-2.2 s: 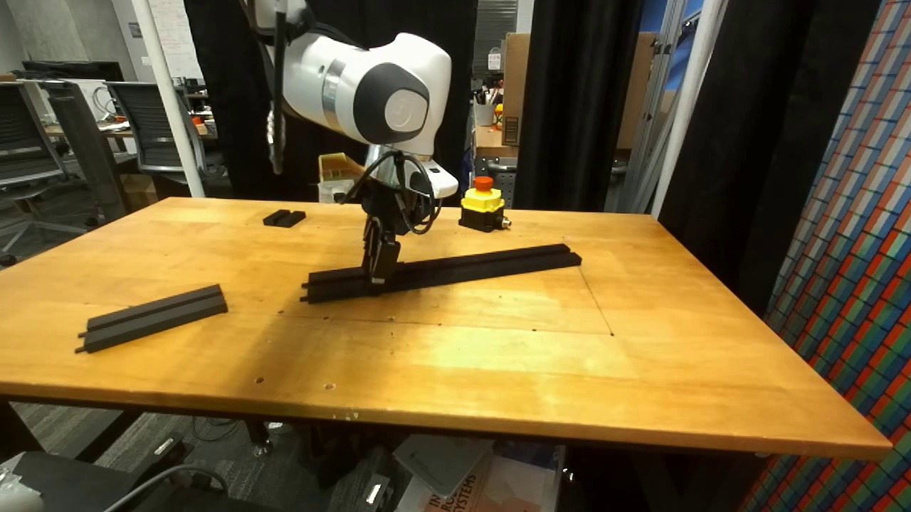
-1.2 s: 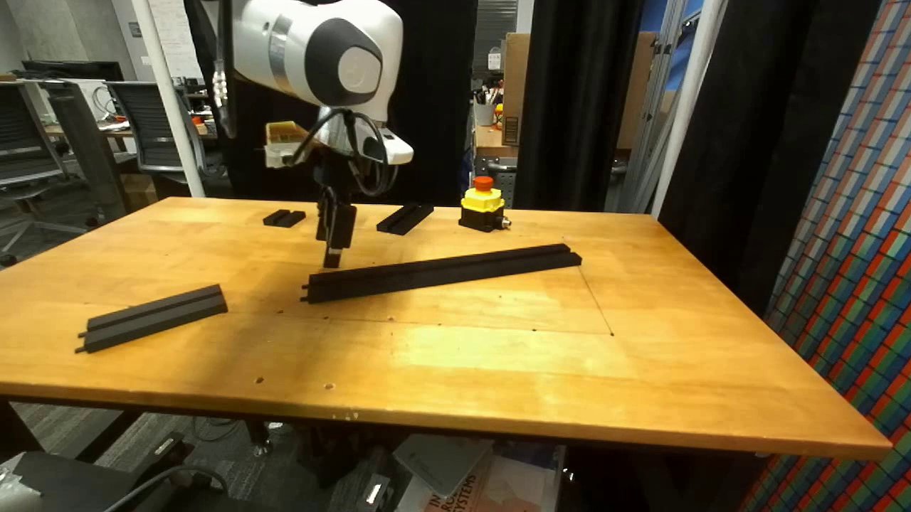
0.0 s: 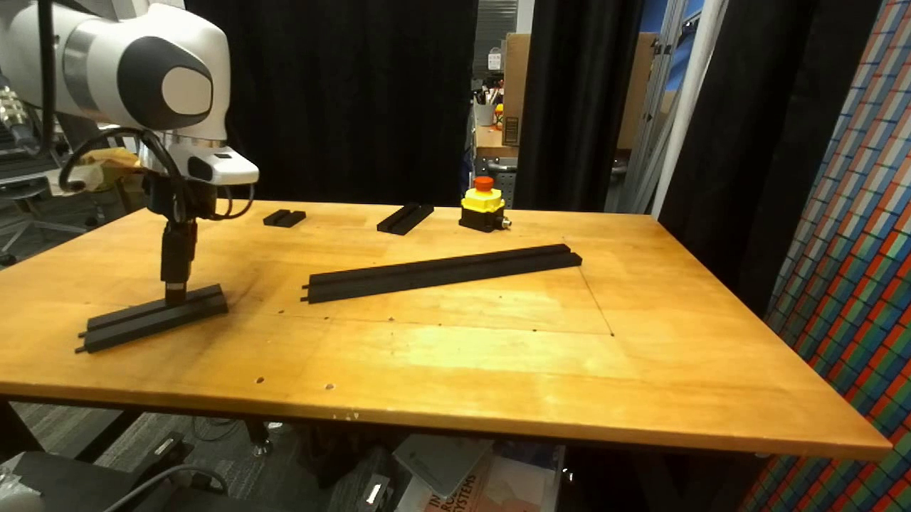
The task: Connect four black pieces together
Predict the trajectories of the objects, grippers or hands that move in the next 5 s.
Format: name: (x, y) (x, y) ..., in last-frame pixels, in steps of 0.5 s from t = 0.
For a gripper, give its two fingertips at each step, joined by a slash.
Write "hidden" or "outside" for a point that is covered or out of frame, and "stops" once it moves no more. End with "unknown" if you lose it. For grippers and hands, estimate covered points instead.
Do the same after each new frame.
short black track piece: (154, 317) (154, 317) (154, 317) (156, 316) (167, 311) (185, 306) (212, 299) (230, 296) (247, 293) (256, 294) (257, 296)
gripper: (180, 302)/(184, 276) (162, 321)/(172, 292) (167, 328)/(176, 298) (174, 329)/(180, 302) (180, 323)/(184, 300) (203, 315)/(208, 292) (226, 310)/(233, 287) (241, 307)/(248, 284) (257, 305)/(264, 282) (268, 306)/(274, 283) (270, 309)/(275, 286)

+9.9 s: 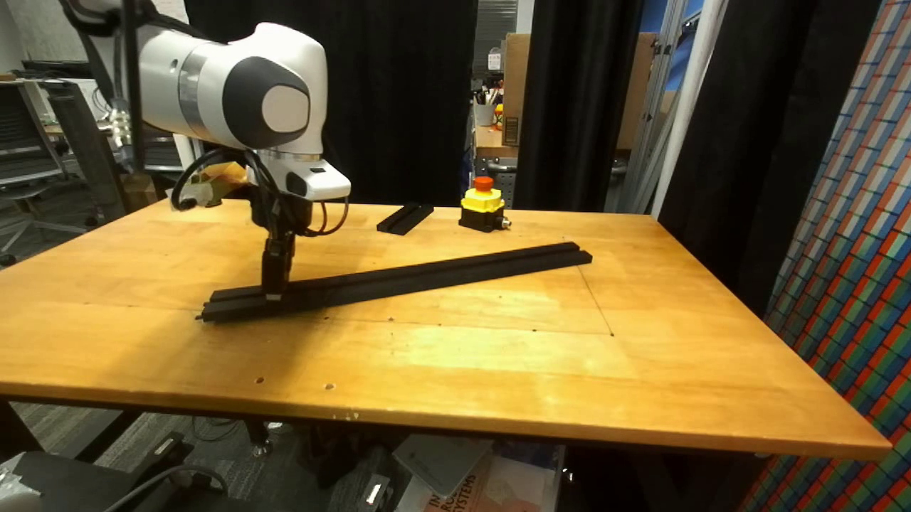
gripper: (277, 312)/(282, 291) (287, 311)/(288, 289) (289, 309)/(289, 287) (290, 308)/(290, 285) (290, 308)/(290, 285) (290, 308)/(290, 285) (288, 308)/(291, 285) (290, 308)/(293, 284) (294, 309)/(296, 285) (295, 309)/(297, 286) (302, 310)/(304, 279)

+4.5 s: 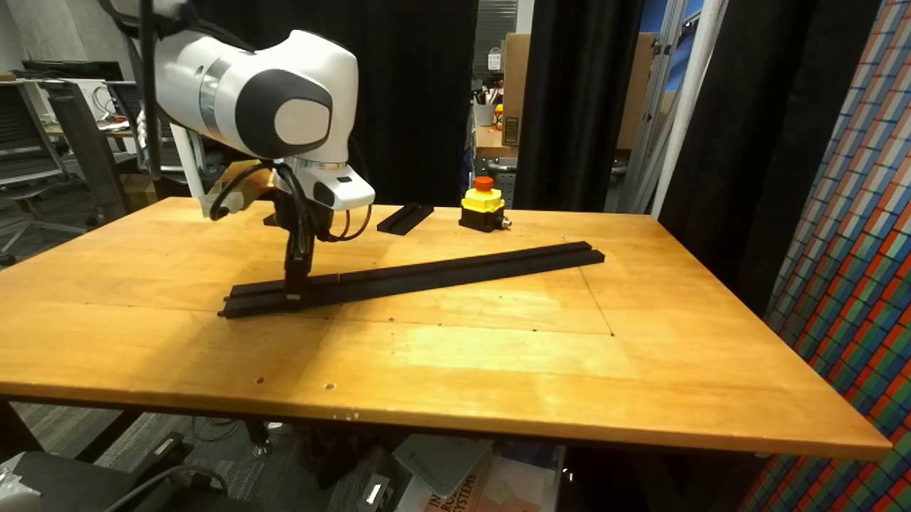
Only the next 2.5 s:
gripper: (295, 309)/(297, 286) (304, 310)/(306, 278) (339, 261)/(319, 240) (353, 152)/(300, 144) (388, 93)/(305, 89) (424, 110)/(334, 110)

